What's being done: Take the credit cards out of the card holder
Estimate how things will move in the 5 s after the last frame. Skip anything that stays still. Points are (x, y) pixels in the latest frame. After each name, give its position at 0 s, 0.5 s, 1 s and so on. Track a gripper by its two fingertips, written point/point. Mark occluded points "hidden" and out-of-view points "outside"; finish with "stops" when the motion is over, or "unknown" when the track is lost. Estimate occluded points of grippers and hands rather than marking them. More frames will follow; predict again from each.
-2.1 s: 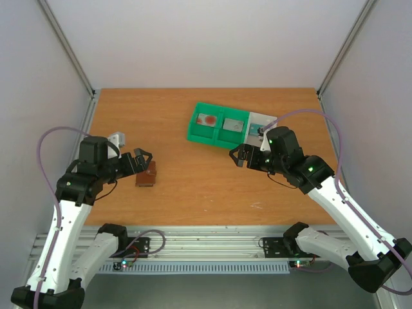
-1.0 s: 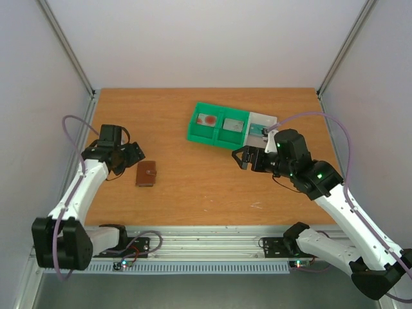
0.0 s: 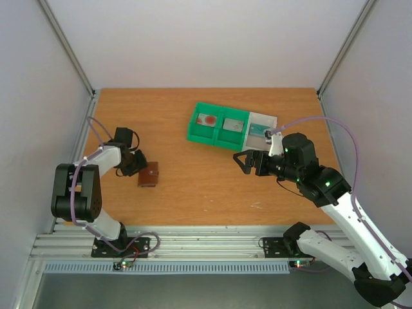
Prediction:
brown leather card holder: (149, 174) (166, 179) (179, 183) (187, 185) (191, 185) (192, 185) (192, 186) (191, 187) (188, 189) (187, 190) (190, 192)
robot's left gripper: (139, 171)/(146, 166) (157, 174)/(163, 170) (169, 179)/(174, 177) (179, 180)/(180, 180) (181, 180)/(182, 180) (182, 180)/(183, 180) (182, 180)/(183, 179) (182, 181)/(182, 180) (174, 185)/(183, 179) (173, 182)/(186, 174) (171, 185)/(181, 180)
robot's right gripper: (235, 156)/(255, 156) (232, 158)/(252, 159) (228, 164)/(243, 166) (214, 180)/(222, 180) (196, 182)/(203, 182) (189, 183)/(197, 182) (194, 182)/(198, 182) (200, 183)/(200, 183) (204, 181)/(204, 181) (189, 175)/(189, 175) (210, 183)/(210, 183)

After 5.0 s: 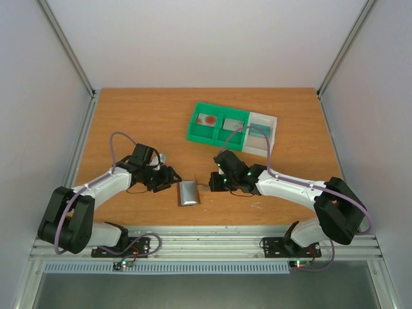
brown leather card holder: (190, 192) (199, 191) (202, 191) (203, 192) (201, 192) (200, 192) (206, 194) (206, 193) (205, 193) stops
robot's left gripper: (171, 185)/(181, 180) (171, 191)/(180, 186) (181, 187)/(187, 182) (186, 186)/(187, 185) (187, 185)/(187, 185) (186, 185)/(187, 184) (181, 188)/(186, 184) (188, 189)/(193, 185) (193, 185)/(194, 184) (190, 187)/(191, 187) (190, 188)/(191, 187)
robot's right gripper: (211, 183)/(211, 183) (228, 187)/(228, 187) (228, 188)/(228, 188) (226, 189)/(229, 189) (214, 175)/(221, 176) (199, 180)/(205, 181) (212, 192)/(217, 192) (212, 192)/(216, 192) (211, 192)/(218, 191) (200, 185)/(206, 185) (194, 190)/(199, 191)

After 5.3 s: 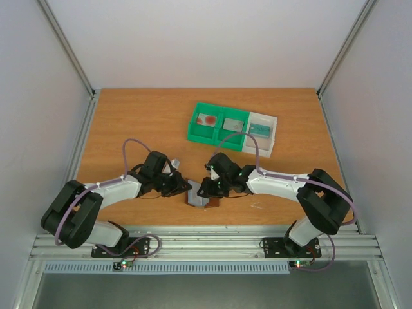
white card with red floral print: hidden hidden (188, 198) (188, 198) (190, 197) (193, 196) (195, 195) (196, 195) (201, 192) (207, 187) (204, 191)
robot's left gripper: (189, 188)/(191, 187) (181, 194)/(184, 192) (173, 193)/(181, 189) (178, 196)/(181, 195) (180, 196)/(182, 195) (180, 195)/(182, 194) (179, 195)/(182, 194) (179, 195)/(182, 194) (179, 195)/(182, 194) (177, 187)/(185, 185) (184, 179)/(192, 178)
robot's right gripper: (198, 194)/(203, 194) (204, 198)/(208, 199) (203, 198)/(206, 199) (197, 195)/(200, 195) (197, 196)/(200, 197) (199, 196)/(199, 196) (201, 195)/(203, 195) (200, 195)/(202, 195) (207, 188)/(207, 189) (212, 184)/(212, 184) (210, 188)/(211, 188)

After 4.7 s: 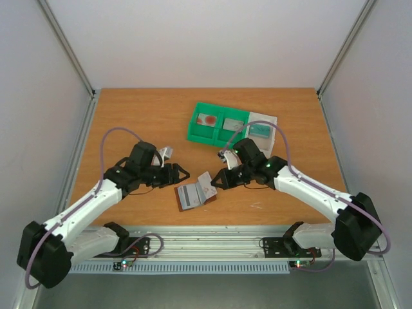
white card with red floral print: (207, 185) (203, 192) (201, 194) (201, 188) (200, 171) (198, 153) (197, 148) (196, 147) (197, 149) (205, 152) (224, 143)
robot's left gripper: (179, 178)/(189, 175) (186, 183)/(192, 182) (190, 188)/(191, 188) (190, 187)/(190, 187) (189, 169)/(189, 168) (188, 151)/(189, 150) (187, 149)/(187, 148) (186, 148)/(187, 148) (185, 150)/(185, 150) (179, 164)/(189, 156) (166, 175)/(184, 171)
robot's right gripper: (212, 184)/(212, 184) (210, 191)/(210, 190) (207, 190)/(207, 190) (205, 186)/(206, 185) (206, 173)/(214, 176) (206, 158)/(208, 161) (205, 154)/(208, 159) (205, 157)/(207, 161) (205, 156)/(205, 156) (213, 160)/(213, 160) (229, 148)/(229, 148)

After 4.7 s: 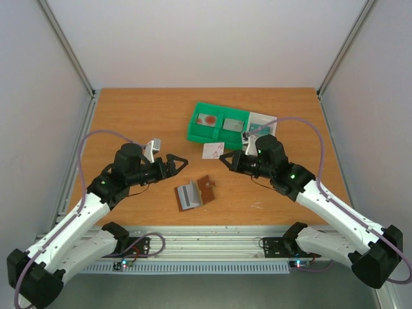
white card with red floral print: (213, 151) (234, 136) (237, 127) (235, 123) stops
robot's left gripper: (172, 168)/(187, 162) (164, 178)/(183, 176) (161, 181)/(181, 180) (162, 182)/(181, 180) (162, 183)/(182, 181) (161, 184)/(181, 182) (161, 187)/(182, 184) (166, 189)/(185, 184) (166, 193)/(184, 186) (171, 195)/(187, 187) (173, 193)/(189, 185)
robot's right gripper: (222, 157)/(222, 157) (237, 143)/(238, 143) (240, 129)/(240, 129) (236, 123)/(236, 123) (235, 124)/(236, 125) (236, 124)/(239, 125) (236, 123)/(240, 125) (229, 136)/(234, 139) (215, 164)/(221, 165) (207, 177)/(214, 178) (212, 188)/(216, 189)

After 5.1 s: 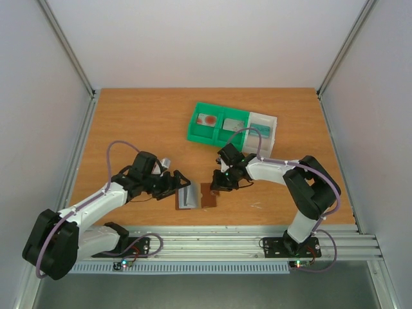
robot's left gripper: (175, 191)/(190, 183) (179, 190)/(192, 183) (178, 187)/(189, 180) (176, 189)/(186, 181) (179, 186)/(188, 178) (181, 186)/(190, 178) (180, 187)/(190, 179) (180, 187)/(190, 179) (179, 187)/(190, 180) (181, 187)/(191, 179) (184, 186)/(192, 178)
robot's right gripper: (211, 188)/(215, 189) (210, 187)/(215, 188) (202, 179)/(209, 179) (198, 185)/(202, 185) (203, 192)/(205, 192) stops

